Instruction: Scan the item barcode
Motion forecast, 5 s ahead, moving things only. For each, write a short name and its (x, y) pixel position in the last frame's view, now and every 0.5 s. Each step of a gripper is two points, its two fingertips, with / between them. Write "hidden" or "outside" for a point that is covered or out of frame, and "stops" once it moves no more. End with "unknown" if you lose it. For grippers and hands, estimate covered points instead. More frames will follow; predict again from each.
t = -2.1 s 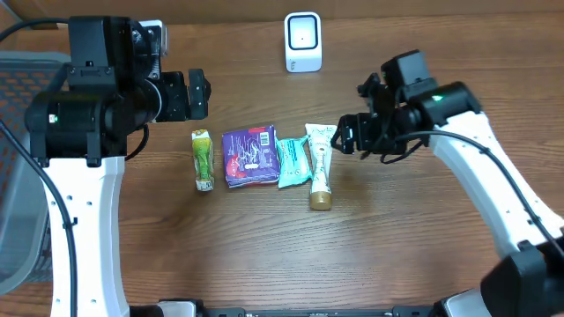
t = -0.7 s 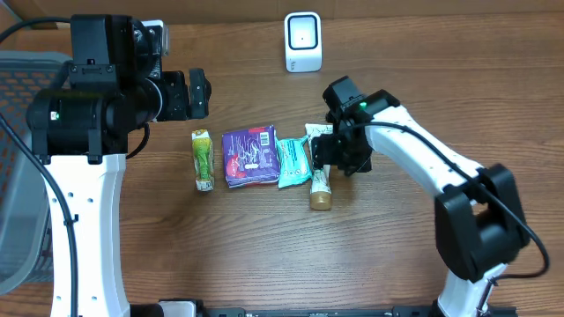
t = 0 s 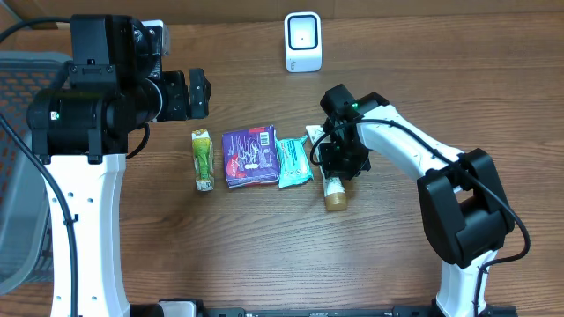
white tube with gold cap: (328, 166) (313, 161) (323, 159) (343, 158) (366, 150) (366, 150) (366, 150) (354, 147) (357, 134) (370, 129) (370, 150)
right gripper: (322, 165)/(336, 166) (316, 168)/(320, 171) (323, 166)/(328, 168) (340, 166)/(345, 167) (372, 136)/(388, 138) (358, 135)/(374, 134) (344, 134)/(360, 129) (341, 119)/(352, 119) (354, 106)/(360, 108) (375, 107)/(378, 110) (381, 129)/(387, 135)

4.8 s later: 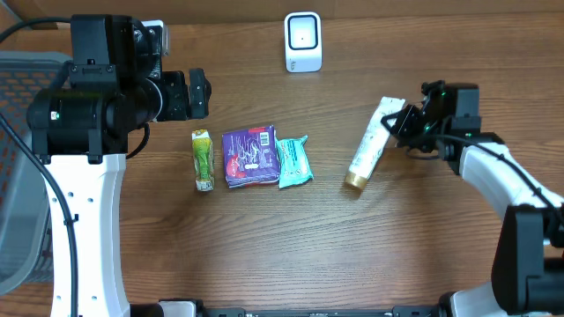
white tube with gold cap: (375, 143) (362, 162) (375, 164) (385, 166) (384, 166) (379, 166) (380, 167) (380, 168) (378, 173) (381, 167) (380, 163)
right gripper: (382, 120)/(386, 124) (379, 143)/(388, 152) (387, 160)/(395, 167) (392, 176)/(400, 180) (380, 187)/(390, 192) (357, 178)/(367, 181) (370, 158)/(379, 164) (357, 172)/(366, 179) (341, 165)/(352, 172) (350, 153)/(360, 157) (366, 125)/(374, 133)

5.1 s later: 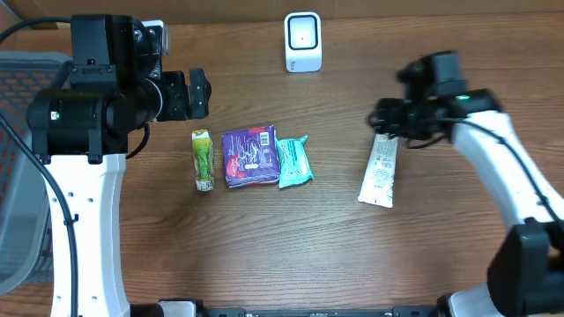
white tube with gold cap: (380, 163) (380, 163) (377, 161) (369, 161) (367, 154) (363, 123) (355, 97) (351, 85) hidden (323, 24) (320, 38)
right gripper: (369, 119)/(377, 128) (378, 146)/(384, 152) (375, 154)/(381, 159) (369, 156)/(374, 159) (371, 150)/(375, 153) (367, 121)/(370, 125) (359, 97)/(361, 101) (348, 64)/(351, 67) (332, 27)/(336, 30) (320, 25)/(324, 28) (317, 38)/(321, 42)

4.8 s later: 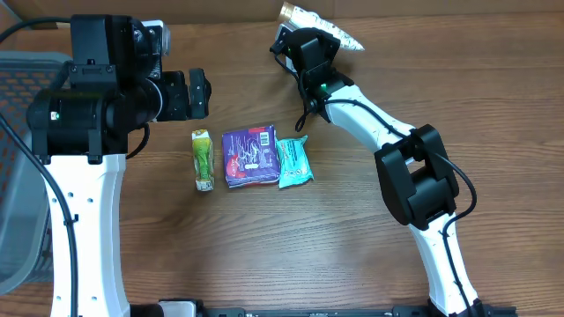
white tube with gold cap: (322, 27) (318, 54) (371, 89) (444, 124) (457, 136) (468, 144) (470, 149) stops
teal wipes packet: (293, 162) (293, 162) (293, 162) (293, 162) (293, 162) (293, 162) (293, 162) (293, 162) (293, 162) (301, 161) (365, 156)
right gripper: (318, 29)/(323, 33) (315, 52)/(320, 56) (370, 84)/(375, 89) (445, 119)/(448, 125) (451, 133)/(453, 141) (429, 97)/(438, 111) (343, 113)/(355, 123) (294, 148)/(308, 152) (292, 155)/(305, 159) (308, 158)/(313, 161) (356, 156)/(362, 158)

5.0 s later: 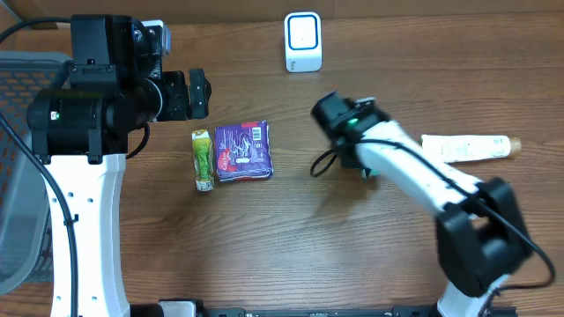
teal wipes packet: (365, 156) hidden hidden hidden (354, 159) (353, 159) (327, 153) (317, 152) (327, 155) (334, 157) (341, 159)
right gripper: (356, 156)/(362, 158) (347, 159)/(353, 161) (337, 162)/(343, 164) (328, 166)/(334, 167) (340, 163)/(347, 164) (343, 161)/(350, 162) (320, 153)/(325, 156) (314, 148)/(317, 151) (326, 150)/(328, 153) (334, 151)/(339, 154) (349, 150)/(360, 153)

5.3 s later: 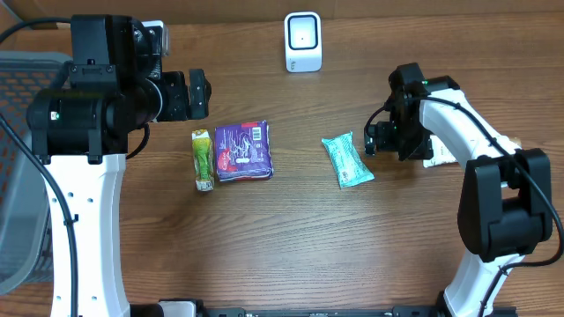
teal wipes packet: (347, 160) (347, 160) (347, 160) (345, 159) (341, 158) (337, 159) (337, 159) (337, 159) (328, 164) (322, 162) (333, 147)
right gripper: (368, 150)/(381, 151) (346, 132)/(357, 136) (351, 153)/(363, 156) (357, 167)/(369, 169) (340, 168)/(353, 172) (311, 157)/(323, 164) (353, 133)/(365, 139) (340, 145)/(350, 150) (331, 152)/(337, 156) (329, 150)/(332, 153) (341, 136)/(345, 139)

